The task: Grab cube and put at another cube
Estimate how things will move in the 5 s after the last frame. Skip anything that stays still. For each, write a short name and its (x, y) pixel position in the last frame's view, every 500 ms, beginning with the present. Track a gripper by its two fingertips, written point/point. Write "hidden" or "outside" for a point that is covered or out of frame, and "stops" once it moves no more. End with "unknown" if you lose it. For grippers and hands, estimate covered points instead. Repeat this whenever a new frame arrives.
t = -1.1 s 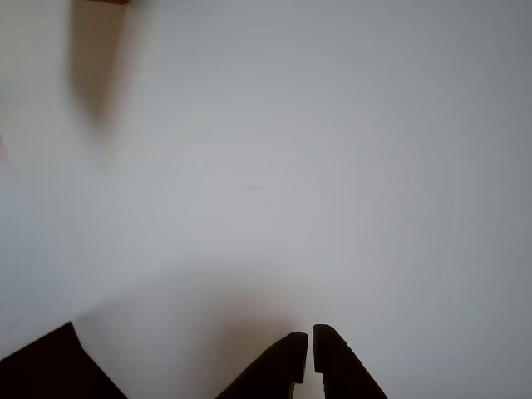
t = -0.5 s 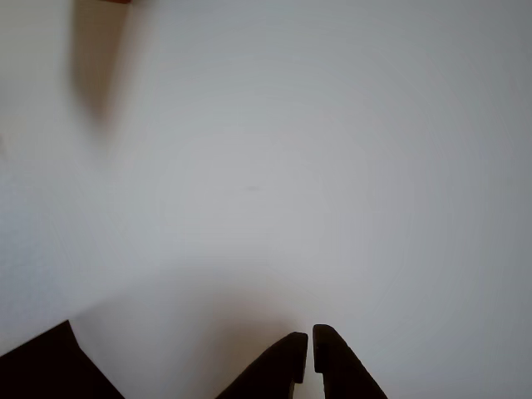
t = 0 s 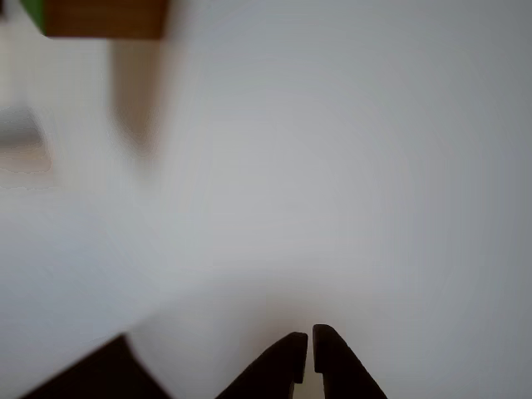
green-faced wooden cube: (98, 7) (256, 53) (268, 149) (229, 192) (206, 242) (197, 300) (188, 358) (216, 338) (218, 325) stops
black robot gripper: (302, 334)/(319, 326) (302, 333)/(319, 326) (187, 324)/(320, 322) (89, 333)/(320, 322) (71, 343)/(320, 322) (66, 362)/(320, 321) (60, 381)/(320, 321) (102, 364)/(321, 322) (108, 359)/(321, 322) stops

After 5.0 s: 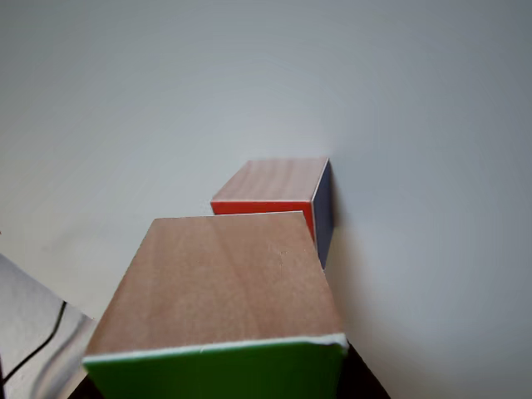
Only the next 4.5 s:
green-faced wooden cube: (218, 324) (218, 324) (218, 324) (215, 321) (210, 317) (256, 218) (356, 49) (271, 4) (100, 3) hidden
black robot gripper: (108, 359)/(321, 322) (108, 359)/(321, 322) (108, 359)/(321, 322) (95, 352)/(321, 321) (73, 340)/(321, 320) (44, 346)/(321, 321) (9, 360)/(320, 323) (90, 345)/(320, 323) (253, 325)/(320, 324) (301, 333)/(319, 326)

